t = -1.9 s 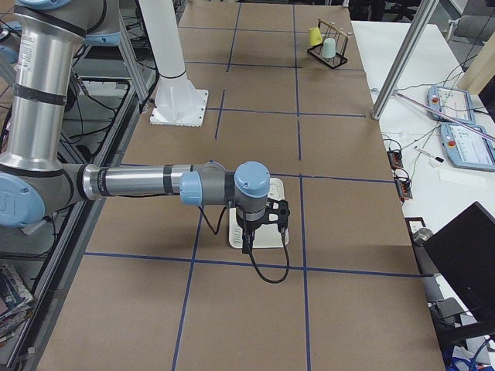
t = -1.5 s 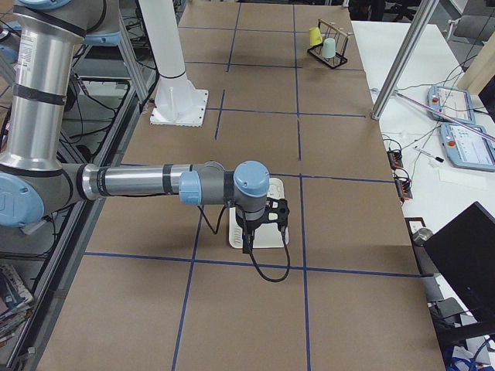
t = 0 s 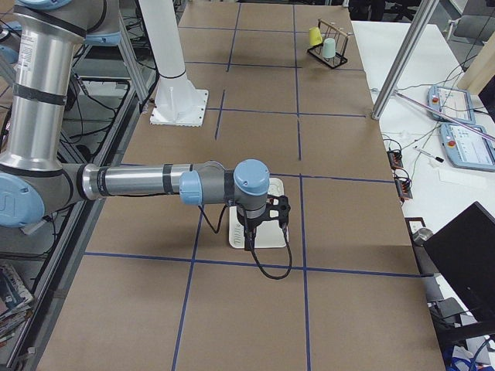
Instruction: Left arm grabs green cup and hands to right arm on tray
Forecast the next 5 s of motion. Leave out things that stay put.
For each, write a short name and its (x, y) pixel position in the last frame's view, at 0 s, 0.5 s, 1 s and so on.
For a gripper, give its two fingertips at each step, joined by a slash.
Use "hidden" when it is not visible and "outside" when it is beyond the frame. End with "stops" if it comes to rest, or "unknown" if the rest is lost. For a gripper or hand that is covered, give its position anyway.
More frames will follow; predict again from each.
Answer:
robot's left gripper: outside/(277, 1) outside outside outside/(278, 3) (287, 7)/(287, 12) (306, 21)/(309, 28) (323, 29)/(328, 37) (327, 38)/(333, 46) (325, 42)/(329, 50) stops
robot's right gripper: (251, 220)/(250, 245) (252, 214)/(254, 239) (250, 215)/(252, 240) (252, 211)/(253, 236) (252, 204)/(256, 228) (250, 201)/(254, 224) stops

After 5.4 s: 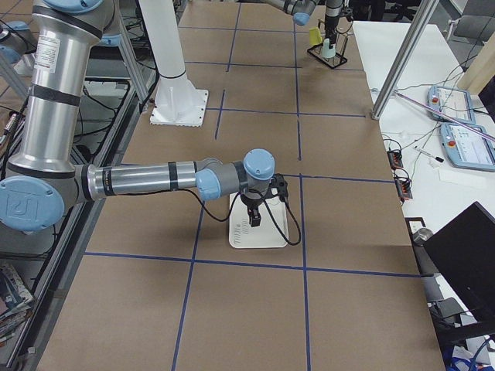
pale green cup: (329, 48) (330, 45) (317, 45) (301, 44) (285, 44) (271, 46) (258, 47) hidden hidden hidden hidden
robot's left gripper: (325, 43)/(328, 52) (326, 44)/(328, 50) (318, 27)/(320, 33) (306, 20)/(310, 25) (280, 44)/(285, 46) (259, 55)/(264, 52) (253, 51)/(259, 41) (250, 47)/(257, 35) (240, 48)/(247, 35) stops
robot's right gripper: (247, 199)/(252, 222) (247, 199)/(252, 222) (250, 196)/(256, 219) (271, 159)/(275, 179) (270, 113)/(271, 132) (262, 60)/(259, 82) (254, 36)/(251, 59) (251, 28)/(248, 52) (251, 23)/(249, 46) (247, 23)/(245, 47) (245, 24)/(243, 45)

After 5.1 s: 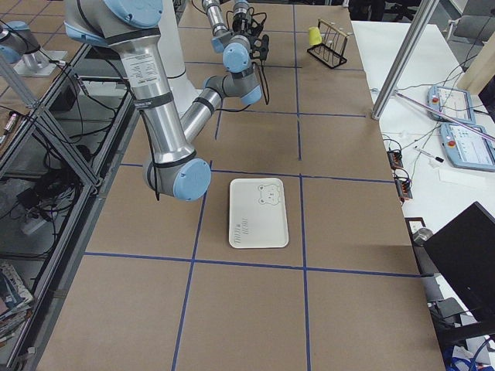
pale green cup: hidden hidden hidden hidden (286, 104) (282, 123) (273, 160) (266, 192) (263, 197) (260, 203) (259, 206)
robot's left gripper: (237, 49)/(244, 36) (237, 49)/(244, 37) (238, 50)/(248, 32) (243, 52)/(252, 35) (255, 58)/(265, 42) (266, 71)/(276, 61) (271, 76)/(279, 69) (273, 78)/(281, 73) stops
robot's right gripper: (245, 25)/(243, 45) (244, 33)/(243, 38) (243, 35)/(243, 36) (252, 38)/(251, 39) (277, 76)/(277, 77) (291, 120)/(291, 121) (278, 155)/(278, 155) (265, 186)/(265, 187) (260, 198)/(260, 199) (260, 198)/(260, 199) (261, 189)/(262, 197)

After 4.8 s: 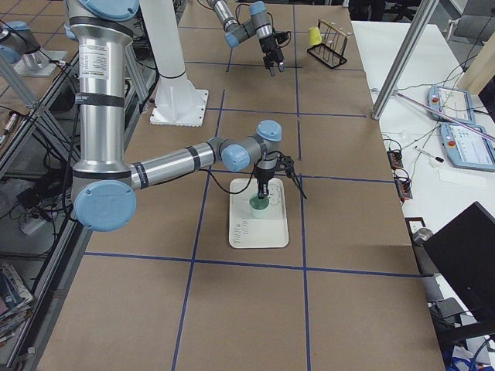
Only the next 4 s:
robot's left gripper: (273, 78)/(281, 74) (278, 73)/(286, 69) (278, 57)/(280, 60) (272, 34)/(270, 42) (274, 7)/(268, 15) outside/(267, 3) outside/(264, 1) outside/(263, 1) outside/(266, 1)
robot's right gripper: (260, 195)/(261, 198) (263, 178)/(265, 192) (268, 176)/(270, 196) (265, 181)/(268, 202) (266, 186)/(268, 208) (260, 195)/(261, 218) (250, 193)/(251, 217) (246, 204)/(246, 228) (244, 206)/(245, 231)

